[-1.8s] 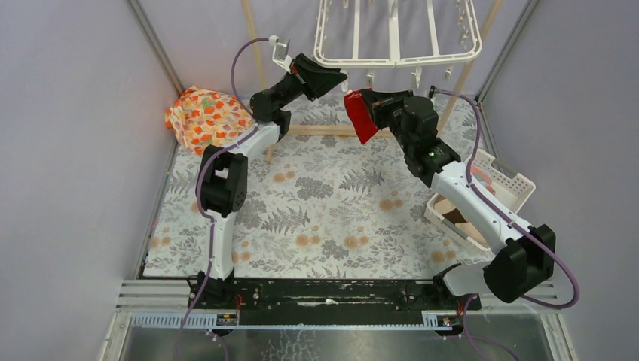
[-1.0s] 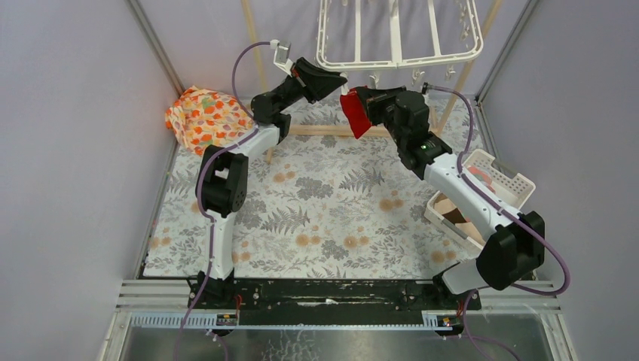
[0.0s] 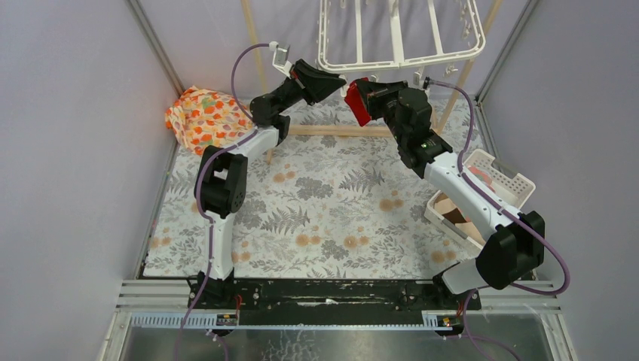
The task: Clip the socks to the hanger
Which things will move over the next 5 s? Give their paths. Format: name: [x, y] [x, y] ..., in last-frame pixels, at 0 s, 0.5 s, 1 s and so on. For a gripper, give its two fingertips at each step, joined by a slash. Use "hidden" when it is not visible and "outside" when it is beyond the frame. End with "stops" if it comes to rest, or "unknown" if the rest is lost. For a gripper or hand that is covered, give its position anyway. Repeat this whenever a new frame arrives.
red sock: [358, 102] [356, 103] [355, 104] [348, 109] [350, 109] [344, 114] [341, 116] [338, 117] [339, 117] [342, 117] [344, 116]
left gripper: [341, 76]/[346, 82] [341, 77]/[346, 83] [341, 76]/[346, 82] [338, 72]/[345, 83] [337, 71]/[344, 86] [334, 70]/[336, 83] [333, 70]/[332, 83] [332, 71]/[330, 84] [335, 79]/[335, 94] [339, 93]/[344, 109] [344, 107]/[353, 124]
right gripper: [355, 82]/[357, 88] [354, 81]/[356, 87] [353, 81]/[355, 87] [352, 82]/[354, 88] [352, 83]/[354, 89] [351, 78]/[353, 92] [361, 85]/[363, 102] [374, 95]/[376, 113] [392, 110]/[394, 130] [413, 129]/[415, 150] [433, 148]/[436, 169]

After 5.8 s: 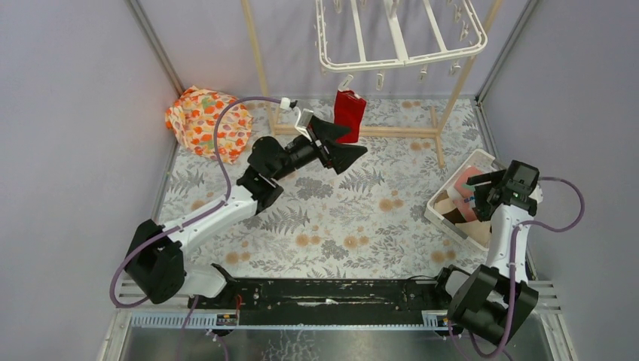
red sock: [348, 116] [348, 114] [348, 113] [347, 111] [347, 109] [346, 108] [346, 106] [345, 105] stops
left gripper: [352, 130]/[367, 150] [355, 127]/[370, 146] [357, 124]/[372, 143] [360, 121]/[374, 139] [362, 118]/[376, 136] [364, 115]/[378, 133] [367, 112]/[380, 129] [369, 109]/[382, 126] [372, 106]/[384, 123] [374, 103]/[387, 119] [376, 100]/[389, 116]
right gripper: [467, 179]/[471, 202] [466, 175]/[471, 198] [465, 170]/[470, 193] [464, 166]/[469, 188] [464, 161]/[468, 183] [463, 157]/[468, 179] [462, 152]/[467, 174] [461, 148]/[466, 169] [460, 143]/[465, 164] [459, 138]/[465, 160] [458, 134]/[464, 155]

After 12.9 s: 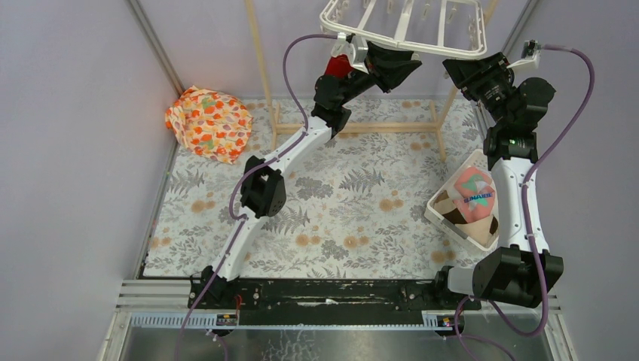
red sock: [337, 76] [341, 84] [345, 93] [340, 92] [346, 101] [352, 110] [362, 112] [372, 114] stops
left gripper: [414, 53]/[422, 63] [414, 58]/[421, 68] [413, 63]/[420, 73] [413, 63]/[419, 79] [404, 66]/[414, 93] [385, 76]/[395, 104] [355, 85]/[366, 114] [339, 81]/[351, 107] [328, 68]/[341, 89] [326, 53]/[340, 73] [328, 40]/[342, 60]
right gripper: [443, 62]/[452, 80] [442, 67]/[452, 87] [441, 72]/[452, 94] [441, 77]/[452, 99] [440, 77]/[452, 100] [441, 64]/[454, 87] [443, 44]/[456, 67] [445, 31]/[457, 53] [447, 25]/[458, 47] stops

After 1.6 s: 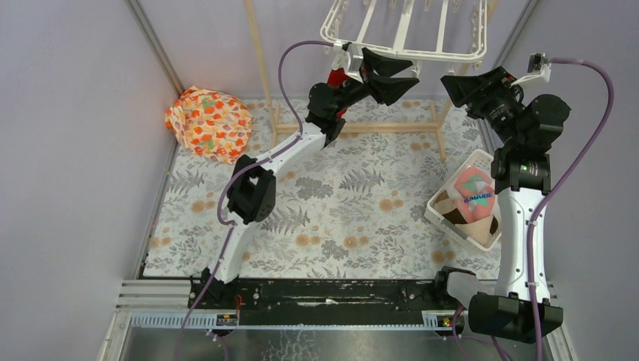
red sock: [338, 92] [347, 104] [354, 111] [364, 112] [374, 114] [375, 115] [375, 116] [370, 116] [366, 114] [364, 112] [356, 108]
left gripper: [413, 63]/[419, 80] [401, 68]/[411, 96] [379, 78]/[388, 106] [349, 87]/[360, 116] [337, 78]/[349, 103] [328, 64]/[341, 86] [326, 49]/[340, 69] [331, 39]/[345, 60] [337, 43]/[350, 67] [339, 50]/[354, 76] [338, 51]/[355, 78]
right gripper: [441, 78]/[452, 100] [440, 75]/[453, 98] [441, 60]/[454, 83] [443, 39]/[456, 62] [446, 30]/[457, 51] [447, 25]/[458, 47] [447, 25]/[458, 47] [446, 26]/[458, 48] [442, 34]/[453, 55] [436, 45]/[445, 64] [418, 57]/[424, 73]

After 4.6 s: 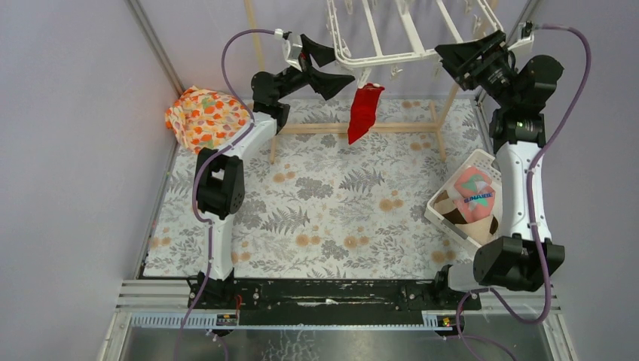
red sock: [363, 112] [354, 107] [349, 110] [352, 108] [354, 108] [355, 107] [352, 102] [355, 105] [357, 114] [357, 110] [354, 104]
left gripper: [339, 52]/[355, 78] [338, 51]/[355, 78] [337, 53]/[355, 82] [336, 53]/[354, 82] [336, 52]/[353, 82] [336, 51]/[353, 82] [341, 53]/[354, 83] [347, 57]/[355, 86] [346, 58]/[353, 86] [338, 63]/[347, 91] [330, 64]/[340, 92]
right gripper: [434, 48]/[443, 66] [412, 61]/[417, 75] [375, 53]/[379, 66] [365, 51]/[370, 64] [363, 53]/[369, 65] [365, 55]/[369, 63] [366, 52]/[371, 63] [365, 49]/[373, 66] [366, 55]/[375, 72] [362, 53]/[369, 69] [359, 50]/[365, 65]

